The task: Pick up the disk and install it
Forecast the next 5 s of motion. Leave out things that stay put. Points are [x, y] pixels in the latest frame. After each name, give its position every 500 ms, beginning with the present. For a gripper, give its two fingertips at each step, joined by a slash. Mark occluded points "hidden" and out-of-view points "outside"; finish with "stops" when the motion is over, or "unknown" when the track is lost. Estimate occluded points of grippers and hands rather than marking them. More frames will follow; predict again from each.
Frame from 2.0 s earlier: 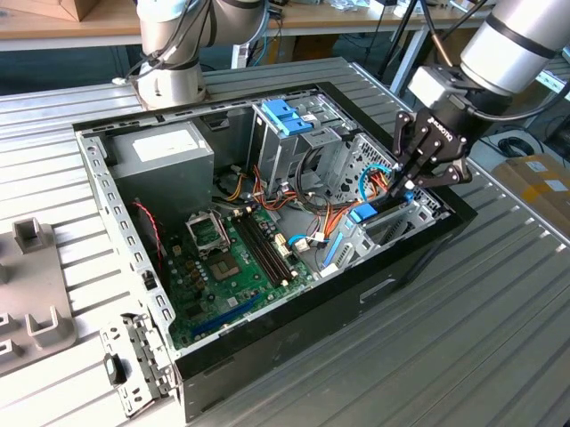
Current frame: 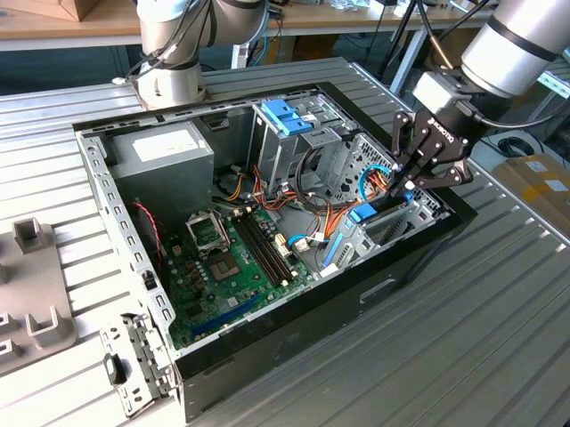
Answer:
gripper: [396, 188]/[399, 192] [396, 187]/[399, 190] [397, 187]/[400, 191] [397, 188]/[400, 192] [396, 188]/[399, 192] [395, 190]/[399, 193] [395, 190]/[398, 194] [397, 179]/[406, 189] [398, 176]/[408, 187] [399, 174]/[409, 185] [401, 172]/[410, 183]

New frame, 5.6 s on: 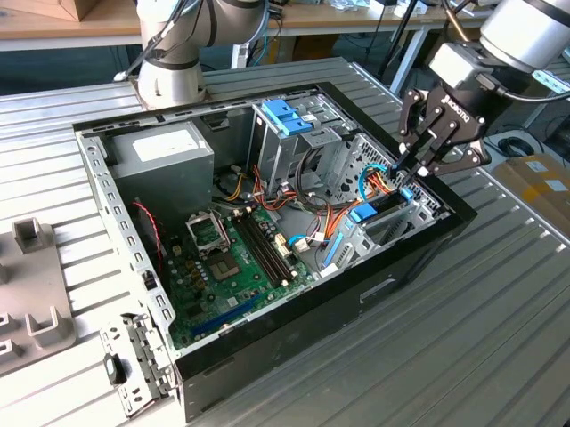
gripper: [403, 169]/[412, 180] [404, 166]/[414, 177] [406, 163]/[416, 174] [409, 159]/[419, 170] [410, 156]/[421, 167] [411, 154]/[422, 165] [410, 154]/[420, 165] [407, 153]/[417, 164] [404, 156]/[414, 167] [401, 159]/[410, 170] [398, 162]/[408, 173]

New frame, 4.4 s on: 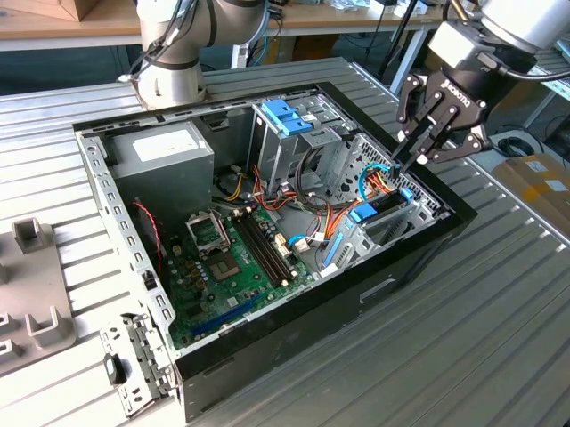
gripper: [401, 159]/[411, 170] [398, 162]/[408, 173] [397, 164]/[407, 175] [396, 165]/[406, 176] [396, 165]/[406, 176] [396, 165]/[406, 176] [401, 170]/[401, 170] [401, 170]/[401, 170] [401, 170]/[401, 170] [403, 172]/[404, 173] [401, 175]/[402, 176]

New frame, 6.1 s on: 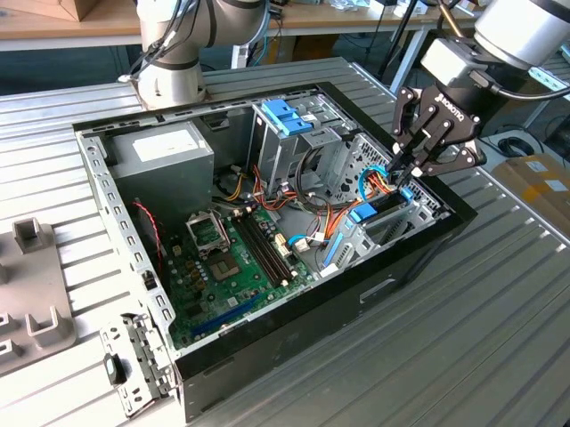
gripper: [396, 170]/[406, 181] [395, 169]/[405, 180] [390, 165]/[399, 176] [389, 167]/[398, 177] [389, 167]/[398, 178] [389, 168]/[397, 178] [391, 171]/[396, 176] [391, 171]/[396, 177] [389, 170]/[397, 179] [387, 166]/[401, 182] [390, 161]/[404, 177]

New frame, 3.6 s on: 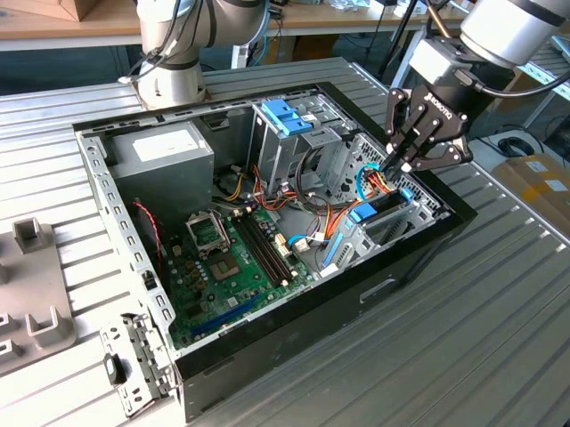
gripper: [391, 171]/[396, 177] [389, 170]/[398, 179] [387, 166]/[401, 182] [390, 160]/[405, 176] [392, 160]/[406, 176] [397, 165]/[413, 179] [393, 161]/[409, 175] stops

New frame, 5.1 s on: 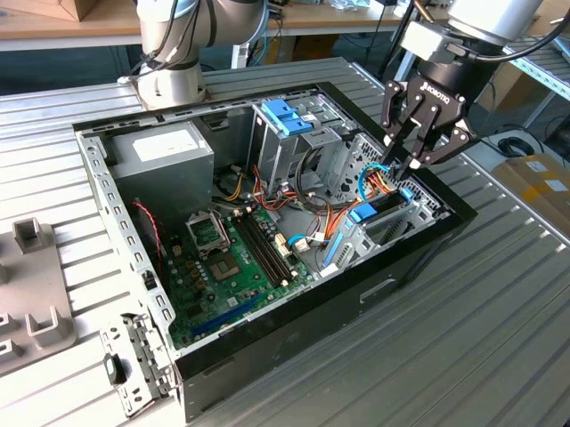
gripper: [390, 164]/[406, 177] [395, 169]/[400, 173] [396, 170]/[399, 172] [396, 170]/[399, 172] [396, 170]/[399, 173] [395, 169]/[398, 172] [388, 162]/[391, 165] [383, 156]/[385, 159] [380, 153]/[383, 156] [381, 155]/[384, 159] [383, 158]/[385, 161]

